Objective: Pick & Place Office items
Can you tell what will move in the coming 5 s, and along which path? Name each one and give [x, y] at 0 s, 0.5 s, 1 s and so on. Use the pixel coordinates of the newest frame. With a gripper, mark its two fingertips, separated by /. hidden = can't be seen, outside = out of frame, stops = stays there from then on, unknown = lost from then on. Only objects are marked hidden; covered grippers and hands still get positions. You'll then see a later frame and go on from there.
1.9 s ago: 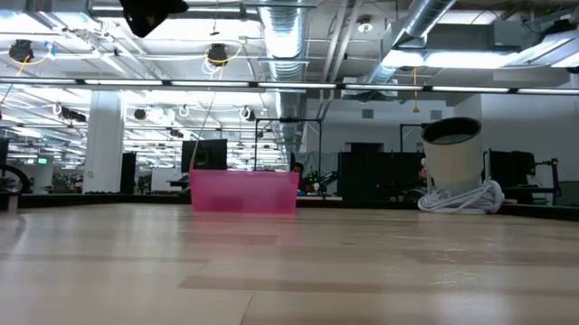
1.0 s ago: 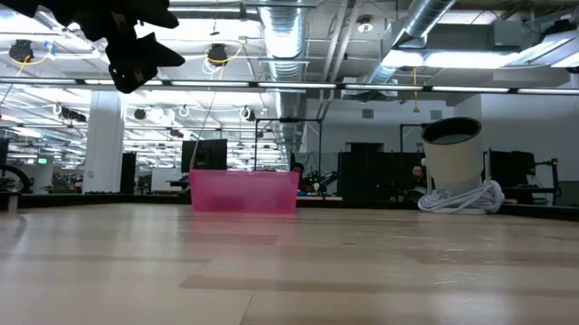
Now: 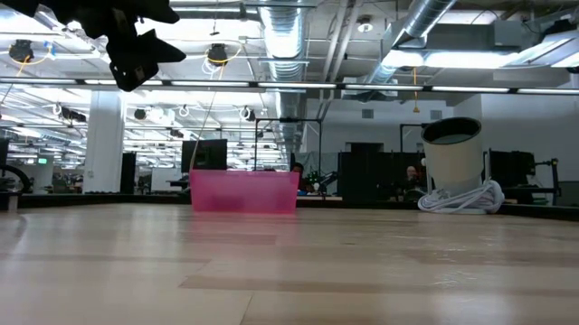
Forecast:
robot's left gripper: [182, 54]/[174, 19] [188, 43]/[178, 12] [198, 79]/[198, 78] [179, 71]/[179, 71] [154, 74]/[154, 74] [151, 94]/[151, 94] [153, 116]/[153, 116] stops

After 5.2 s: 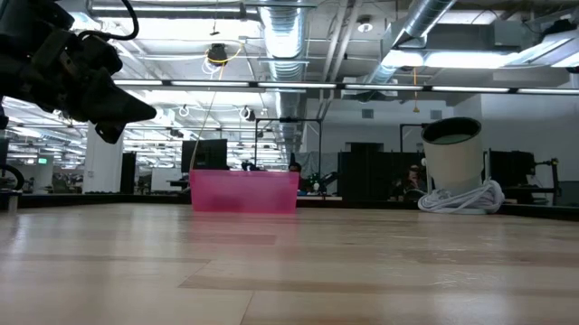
robot's right gripper: outside outside outside outside [389, 17]/[385, 22] [457, 33]/[452, 37] [477, 66]/[473, 69] [470, 69]/[466, 72] stops

